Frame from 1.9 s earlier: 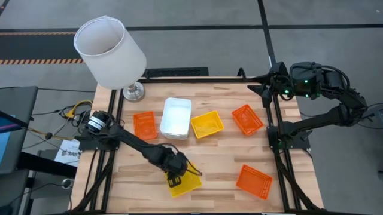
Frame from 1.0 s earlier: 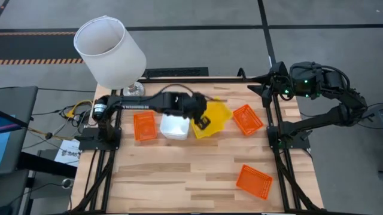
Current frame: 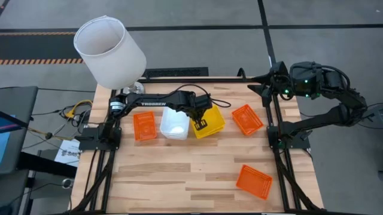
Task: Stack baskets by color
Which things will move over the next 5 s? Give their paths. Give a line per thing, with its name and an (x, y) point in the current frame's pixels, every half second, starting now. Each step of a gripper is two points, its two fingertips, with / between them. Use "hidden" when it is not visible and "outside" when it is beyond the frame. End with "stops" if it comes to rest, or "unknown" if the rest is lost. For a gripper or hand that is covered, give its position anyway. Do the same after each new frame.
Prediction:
robot's left gripper: (199, 115)/(199, 115) (200, 116)/(200, 116) (201, 118)/(201, 119) (197, 109)/(200, 113) (208, 126)/(209, 129) (213, 121)/(214, 124) (207, 127)/(208, 131) (209, 126)/(209, 127) (206, 127)/(206, 127) (208, 127)/(208, 127) (206, 127)/(206, 130)

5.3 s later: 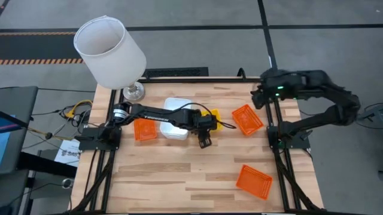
orange plastic basket: (254, 182) (254, 182) (254, 182) (254, 182) (254, 182) (239, 173) (226, 166) (225, 165) (224, 165) (216, 162) (208, 158)
robot's left gripper: (205, 128)/(207, 134) (200, 113)/(203, 122) (199, 118)/(202, 127) (224, 132)/(225, 143) (225, 143)/(224, 153) (213, 138)/(212, 148) (216, 129)/(216, 139) (224, 145)/(221, 154) (221, 148)/(219, 156) (215, 152)/(214, 156) (203, 151)/(203, 151)
robot's right gripper: (249, 93)/(256, 88) (246, 111)/(253, 105) (253, 146)/(259, 140) (265, 170)/(271, 165) (275, 189)/(283, 185) (257, 190)/(262, 185) (243, 182)/(246, 176) (254, 181)/(258, 175) (253, 182)/(257, 177) (250, 179)/(255, 174) (245, 145)/(252, 142)

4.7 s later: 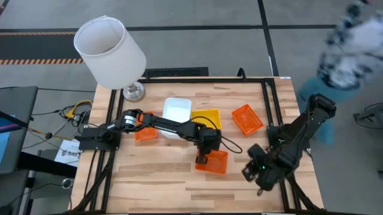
orange plastic basket: (212, 161) (204, 154) (191, 134) (180, 117) (178, 114) (178, 112) (181, 108) stops
orange plastic basket: (248, 119) (248, 119) (248, 119) (246, 120) (239, 124) (234, 127) (235, 127) (235, 127) (235, 127) (234, 127) (236, 134)
robot's left gripper: (210, 152)/(210, 152) (201, 146)/(201, 146) (186, 123)/(186, 123) (171, 108)/(171, 108) (169, 105)/(169, 105) (168, 103)/(168, 103) (171, 100)/(171, 100) stops
robot's right gripper: (246, 166)/(251, 161) (248, 127)/(254, 124) (251, 101)/(257, 100) (255, 106)/(256, 106) (252, 124)/(253, 124) (260, 136)/(260, 136) (240, 119)/(240, 119) (246, 137)/(246, 137) (230, 136)/(230, 136) (235, 129)/(235, 129) (235, 151)/(235, 151)

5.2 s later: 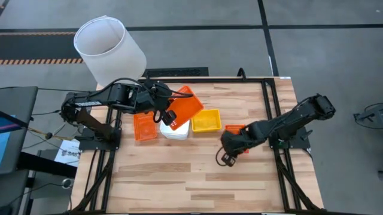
orange plastic basket: (237, 139) (237, 139) (237, 139) (237, 139) (237, 139) (237, 139) (235, 146) (232, 160) (229, 161) (216, 165) (210, 165)
robot's right gripper: (226, 155)/(227, 155) (236, 126)/(236, 126) (250, 121)/(250, 121) (234, 144)/(234, 144) (237, 125)/(237, 125) (237, 113)/(237, 113) (235, 132)/(236, 132) (229, 143)/(229, 143) (239, 158)/(239, 158) (206, 144)/(206, 144) (239, 155)/(239, 155)

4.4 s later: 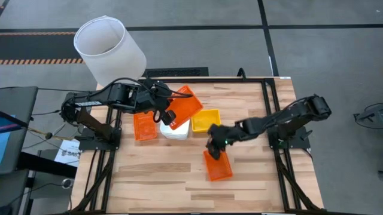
orange plastic basket: (181, 107) (180, 109) (178, 111) (181, 122) (186, 139) (191, 157) (196, 165) (196, 165) (195, 166) (194, 167) (193, 168)
orange plastic basket: (218, 165) (211, 165) (204, 164) (200, 165) (197, 165) (197, 167) (197, 168) (197, 167) (196, 167) (194, 168) (193, 169)
robot's left gripper: (172, 100)/(172, 100) (167, 103)/(167, 103) (168, 103)/(168, 103) (169, 108)/(169, 108) (180, 130)/(180, 130) (186, 148)/(186, 148) (201, 152)/(201, 152) (199, 154)/(199, 154) (200, 154)/(200, 154) (199, 157)/(199, 157) (197, 157)/(195, 160)
robot's right gripper: (206, 148)/(206, 148) (237, 151)/(237, 151) (220, 162)/(220, 162) (206, 147)/(206, 147) (225, 133)/(225, 133) (233, 135)/(233, 134) stops

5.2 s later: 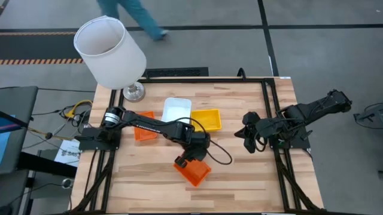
robot's left gripper: (199, 155)/(195, 159) (202, 154)/(202, 155) (203, 153)/(200, 155) (201, 152)/(199, 154) (198, 153)/(198, 153) (198, 152)/(198, 152) (198, 151)/(198, 151) (197, 152)/(197, 152) (196, 154)/(196, 154) stops

